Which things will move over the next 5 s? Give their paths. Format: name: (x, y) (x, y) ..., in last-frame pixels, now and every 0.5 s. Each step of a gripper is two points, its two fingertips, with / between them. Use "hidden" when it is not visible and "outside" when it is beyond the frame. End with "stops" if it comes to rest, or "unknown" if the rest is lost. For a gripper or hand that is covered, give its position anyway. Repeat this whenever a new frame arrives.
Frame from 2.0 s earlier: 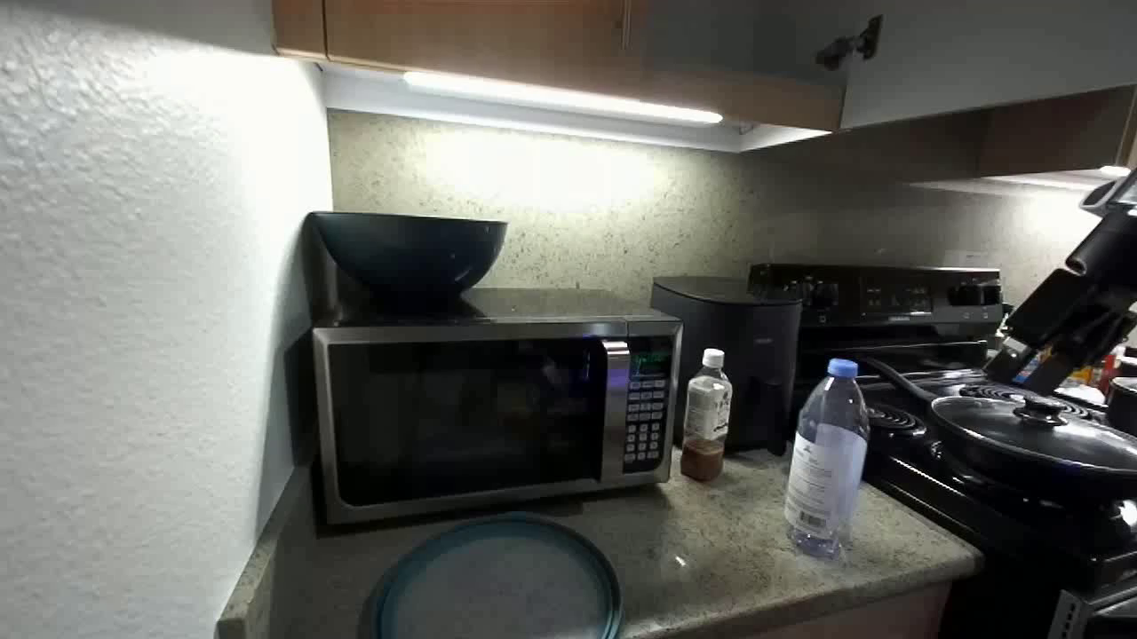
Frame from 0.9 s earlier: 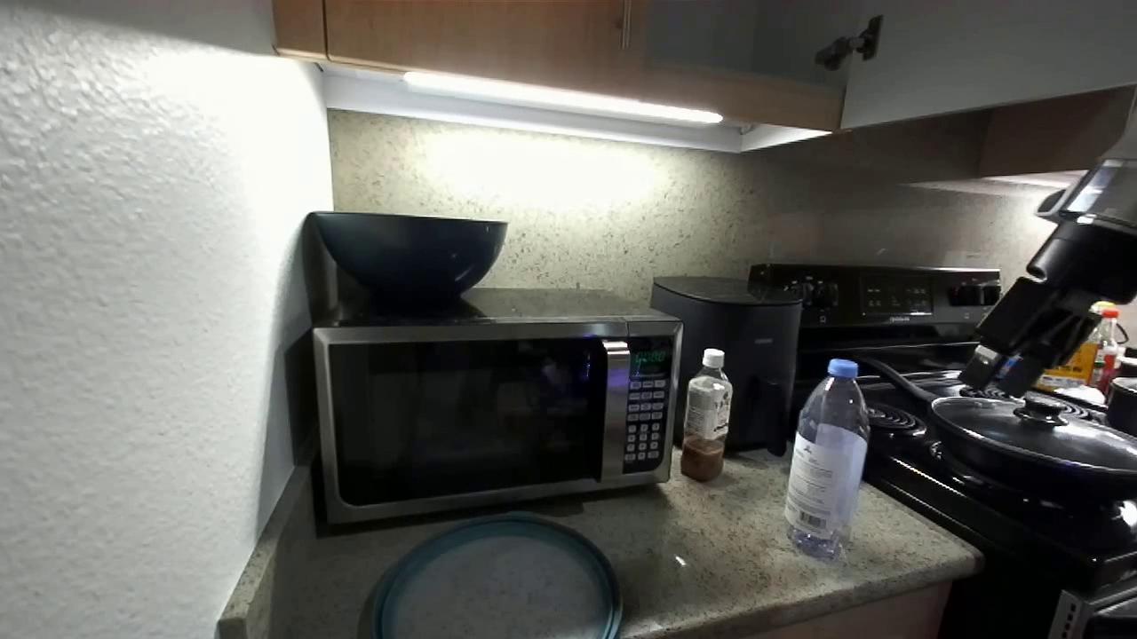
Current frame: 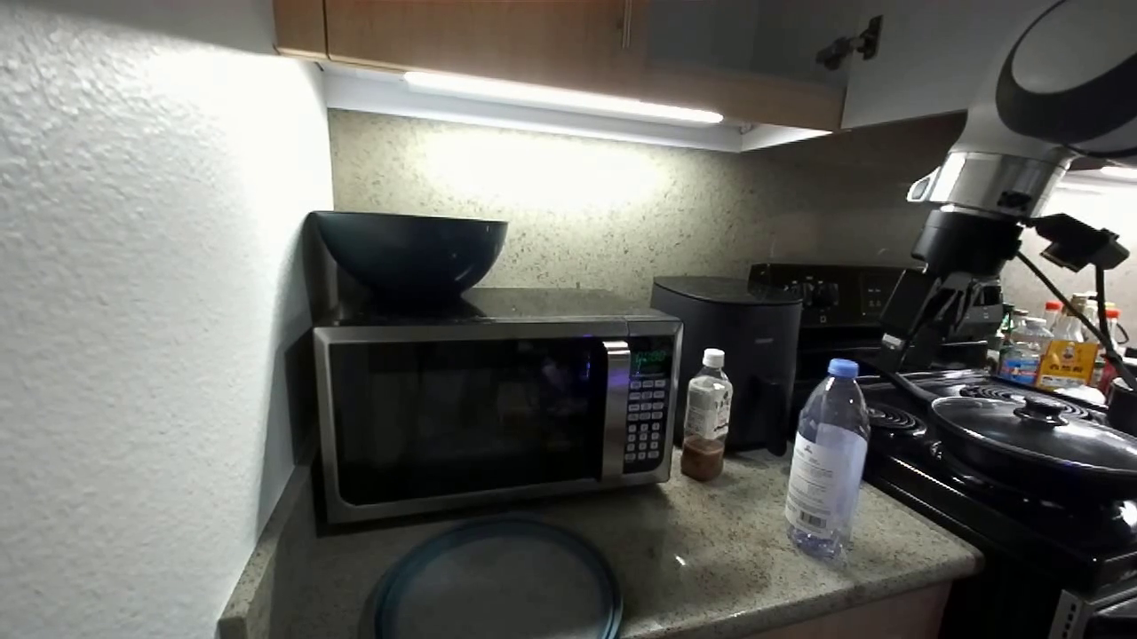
clear water bottle with blue cap: (826, 463) (826, 463) (826, 463) (825, 464) (823, 467) (820, 469) (817, 431) (811, 331) (805, 232) (817, 180) (845, 119)
gripper: (918, 365)/(885, 370) (910, 366)/(876, 371) (885, 358)/(854, 364) (866, 362)/(843, 371) (852, 371)/(834, 380) (840, 381)/(831, 385) (838, 377)/(830, 380) (831, 284)/(821, 286) (853, 169)/(839, 169) (899, 102)/(880, 104) (918, 57)/(897, 59)

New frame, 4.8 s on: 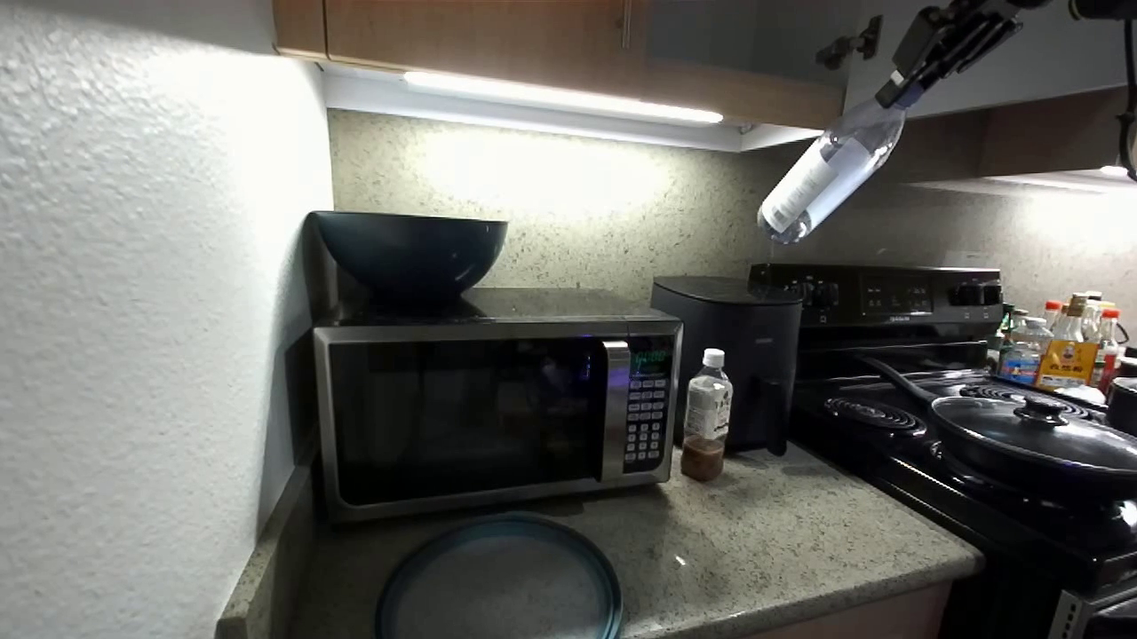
clear water bottle with blue cap: (831, 169) (866, 45) (854, 10) (834, 8) (812, 17) (790, 26) (767, 43) (751, 57) stops
gripper: (903, 100)/(884, 102) outside outside outside (867, 19)/(845, 21) (829, 7)/(809, 9) (802, 25)/(784, 26) (772, 71)/(753, 69) (795, 73)/(755, 70) (825, 57)/(776, 56) (889, 8)/(832, 8)

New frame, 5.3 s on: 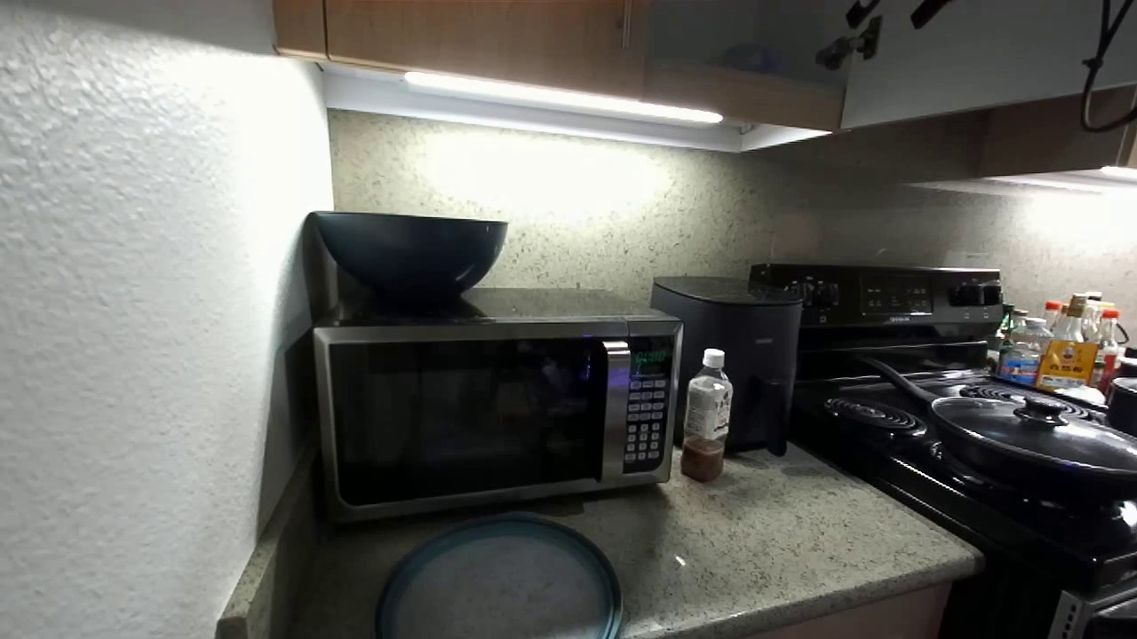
gripper: (912, 25)/(853, 25) (910, 137)/(852, 140) (890, 227)/(836, 233) (854, 254)/(804, 262) (847, 262)/(797, 270) (802, 302)/(756, 311) (786, 321)/(741, 329) (778, 329)/(734, 338) (752, 333)/(711, 344) (747, 337)/(707, 348) (737, 349)/(698, 361)

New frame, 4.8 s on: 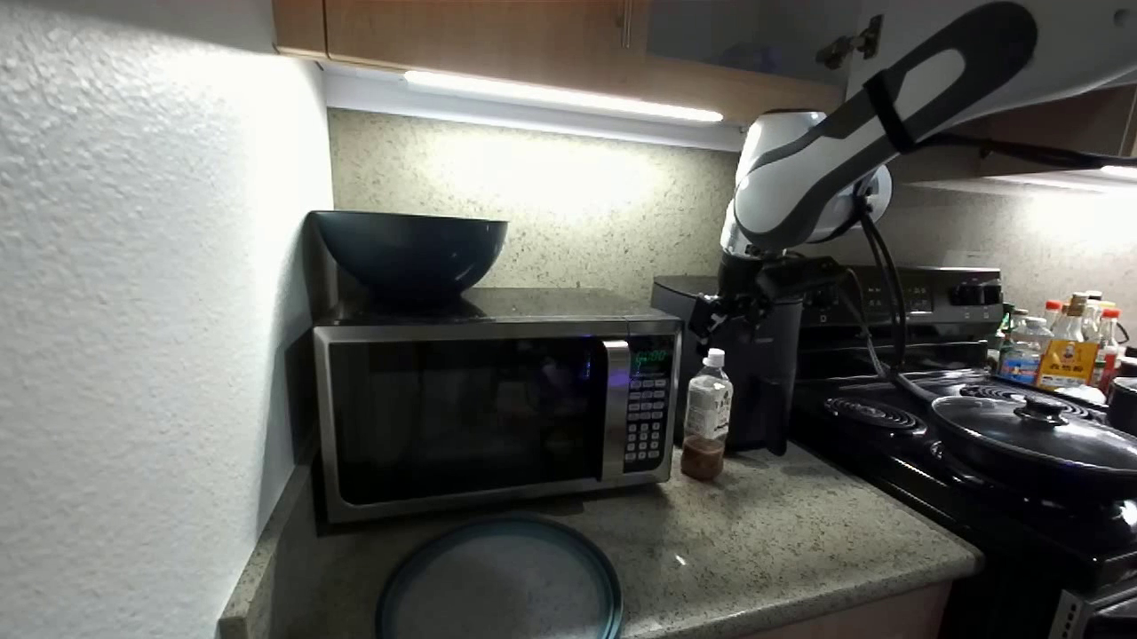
small bottle of brown drink with white cap: (707, 419) (708, 419) (709, 419) (709, 418) (709, 417) (707, 417) (705, 417) (705, 410) (711, 367) (739, 298) (752, 271)
gripper: (743, 342)/(704, 354) (729, 355)/(691, 367) (719, 364)/(701, 370) (731, 359)/(701, 369) (735, 358)/(696, 370) (727, 374)/(693, 383) (719, 378)/(699, 384) (716, 377)/(699, 382) (717, 328)/(699, 332) (752, 253)/(730, 257) (774, 218)/(751, 221)

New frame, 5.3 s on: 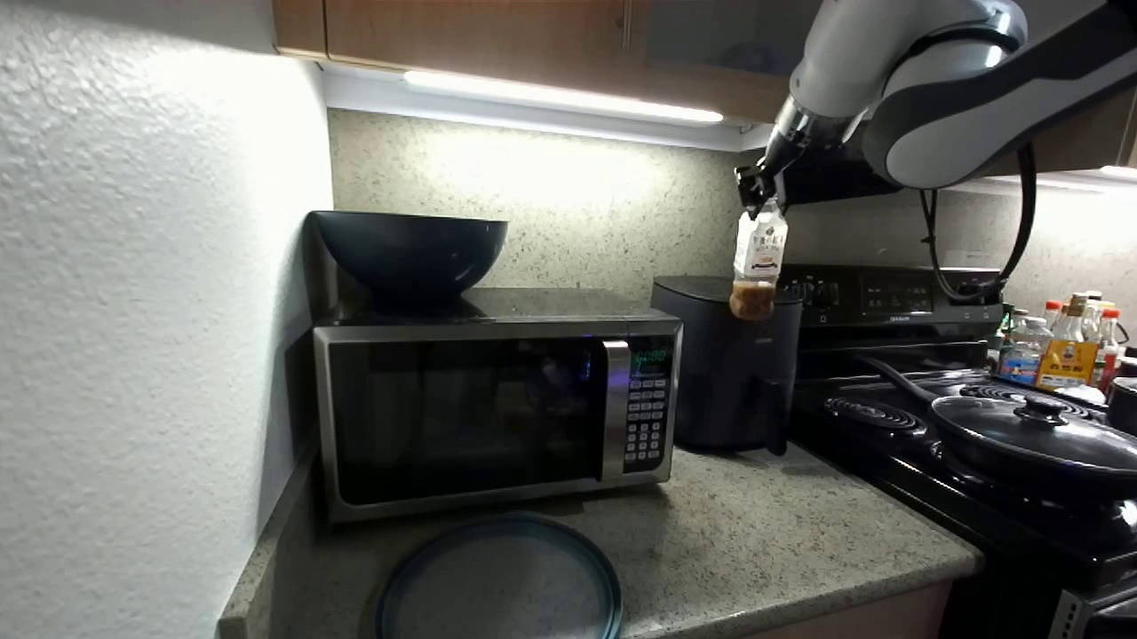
small bottle of brown drink with white cap: (759, 259) (757, 237) (736, 282) (740, 259) (763, 200) (771, 180) (791, 115) (811, 49) (742, 300) (693, 483) (693, 483)
gripper: (777, 211)/(753, 214) (781, 184)/(756, 187) (757, 230)/(733, 231) (760, 217)/(736, 218) (795, 140)/(769, 141) (794, 128)/(768, 130) outside outside outside outside outside

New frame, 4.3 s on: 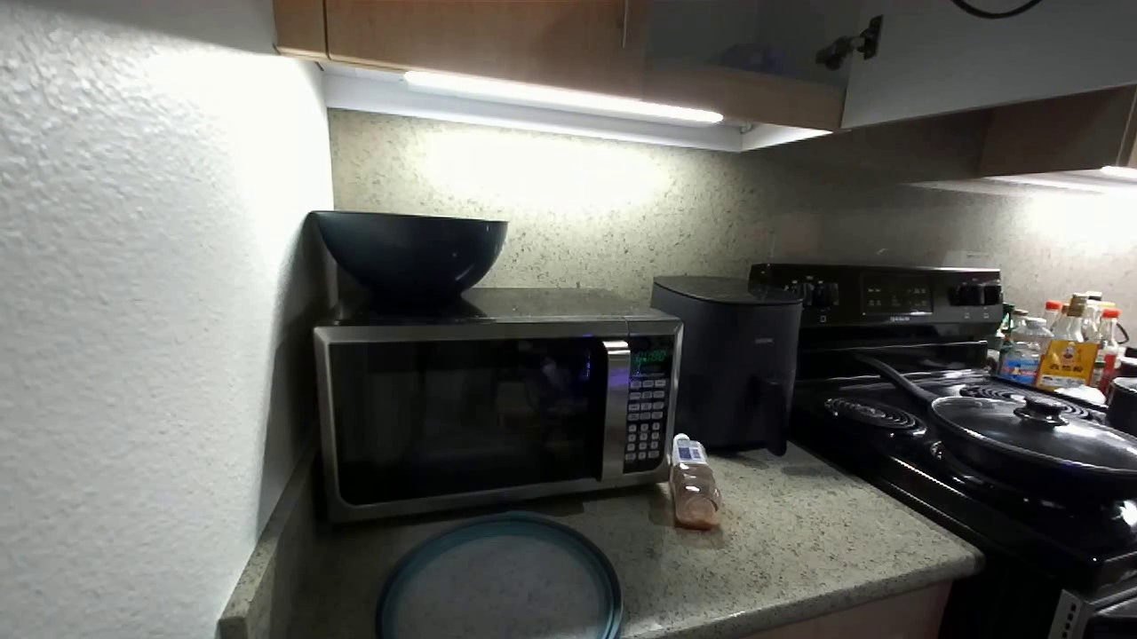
gripper: outside outside (771, 59)/(710, 70) (768, 68)/(708, 80) (723, 194)/(666, 198) (726, 246)/(668, 250) (736, 285)/(677, 286) (760, 356)/(698, 354) (776, 398)/(711, 396) (767, 407)/(703, 405) (751, 451)/(688, 449)

